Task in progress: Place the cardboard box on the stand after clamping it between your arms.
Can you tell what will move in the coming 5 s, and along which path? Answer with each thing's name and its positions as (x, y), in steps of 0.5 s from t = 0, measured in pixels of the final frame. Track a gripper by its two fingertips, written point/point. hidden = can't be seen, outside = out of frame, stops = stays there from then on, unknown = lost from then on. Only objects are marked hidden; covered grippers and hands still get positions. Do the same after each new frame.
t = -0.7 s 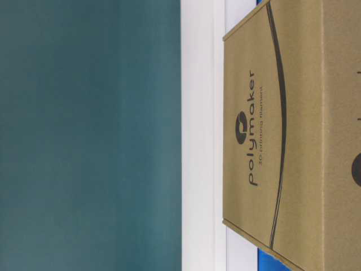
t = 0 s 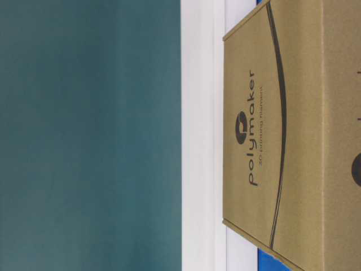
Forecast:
brown cardboard box: (310, 134) (310, 134) (310, 134) (310, 134) (310, 134) (310, 136) (310, 137) (303, 129) (197, 118) (105, 117) (22, 120)
left gripper: outside outside outside outside (312, 262)/(276, 260) (308, 254)/(272, 244) (307, 255)/(271, 241) (300, 243)/(262, 231) (182, 251)/(161, 236) outside outside
right gripper: outside outside outside outside outside (307, 5)/(276, 19) (307, 7)/(276, 21) (303, 1)/(272, 14) (187, 0)/(167, 10) outside outside

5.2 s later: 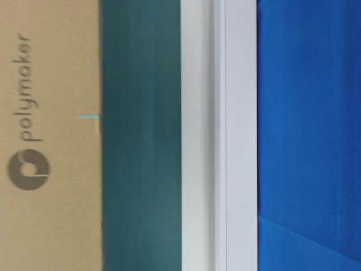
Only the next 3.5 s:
brown cardboard box: (37, 120) (115, 125) (134, 128) (148, 129) (162, 131) (174, 130) (179, 128) (178, 129)
left gripper: outside (118, 258)/(107, 231) (117, 235)/(107, 218) (140, 228)/(128, 215) (162, 221)/(149, 213) (178, 215)/(164, 209) (180, 210)/(166, 204) (178, 208)/(166, 202)
right gripper: outside (117, 7)/(102, 34) (159, 20)/(138, 44) (166, 32)/(148, 53) (173, 44)/(157, 62) (180, 49)/(166, 67) (185, 47)/(172, 65) (188, 49)/(174, 64)

